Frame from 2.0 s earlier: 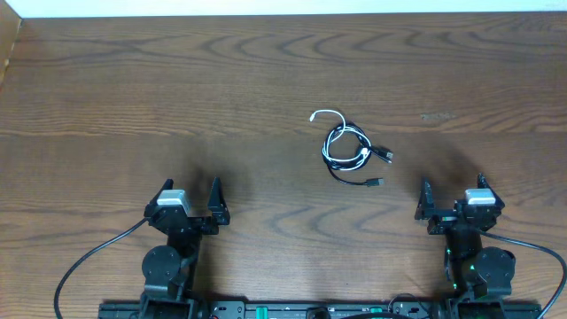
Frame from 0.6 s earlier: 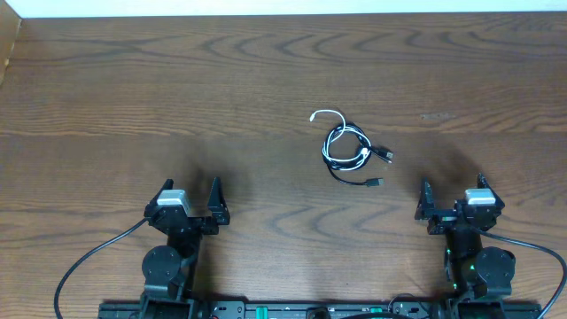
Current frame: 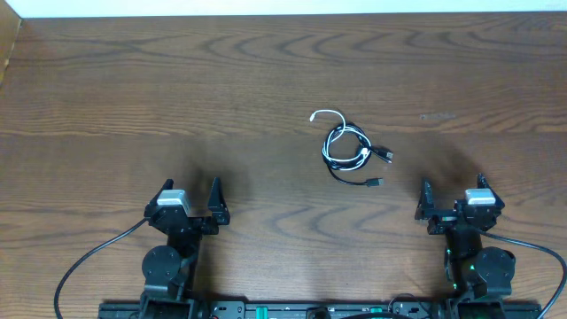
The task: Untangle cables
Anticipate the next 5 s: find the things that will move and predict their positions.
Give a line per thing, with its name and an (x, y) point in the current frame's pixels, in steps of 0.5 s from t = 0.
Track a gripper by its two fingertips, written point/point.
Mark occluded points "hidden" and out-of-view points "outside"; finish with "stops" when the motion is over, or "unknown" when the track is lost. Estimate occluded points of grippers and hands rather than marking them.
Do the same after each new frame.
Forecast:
robot's left gripper: (173, 181)/(218, 180) (173, 181)/(218, 180) (173, 181)/(218, 180) (173, 181)/(218, 180) (173, 181)/(218, 180) (173, 181)/(218, 180) (173, 181)/(218, 180) (173, 181)/(218, 180) (173, 181)/(218, 180) (178, 187)/(221, 186) (185, 161)/(230, 163)

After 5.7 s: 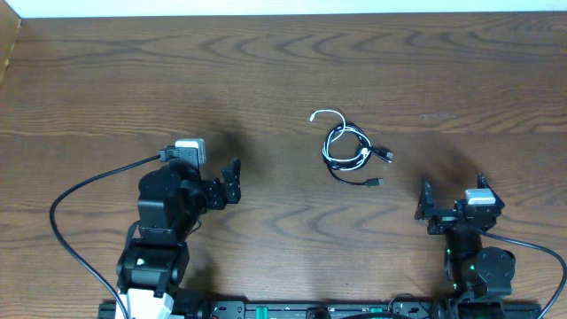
robot's left gripper: (196, 158)/(239, 161) (198, 160)/(240, 163) (221, 165)/(222, 165) (221, 165)/(223, 166) (224, 171)/(227, 171) (223, 172)/(230, 171) (217, 144)/(234, 143) (197, 140)/(217, 133) (180, 147)/(198, 136) (186, 159)/(206, 148) (189, 170)/(209, 158)

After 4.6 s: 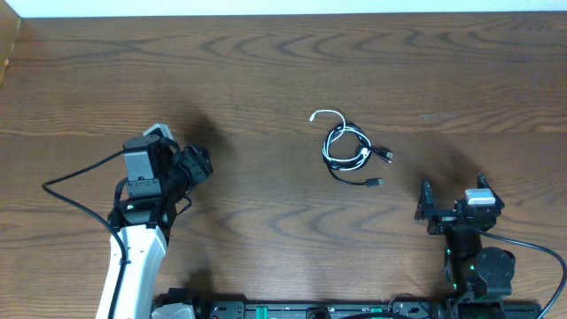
robot's left gripper: (187, 163)/(207, 151) (190, 171)/(209, 159) (190, 172)/(210, 160) (190, 172)/(210, 160) (190, 172)/(210, 160) (184, 176)/(216, 156) stops

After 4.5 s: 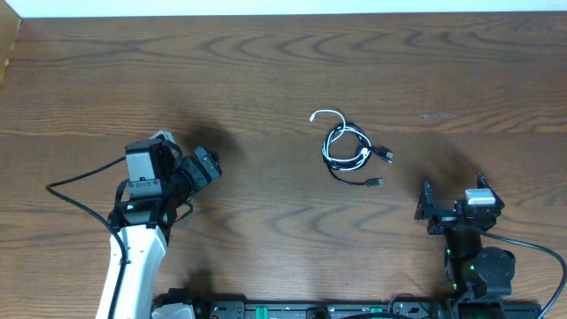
robot's left gripper: (184, 176)/(216, 156) (184, 176)/(216, 156) (184, 176)/(216, 156) (184, 176)/(216, 156) (189, 180)/(221, 162) (177, 162)/(213, 143) (167, 162)/(205, 144) (210, 153)/(212, 152) (242, 164)/(245, 163) (242, 149)/(246, 148) (261, 124)/(266, 122)

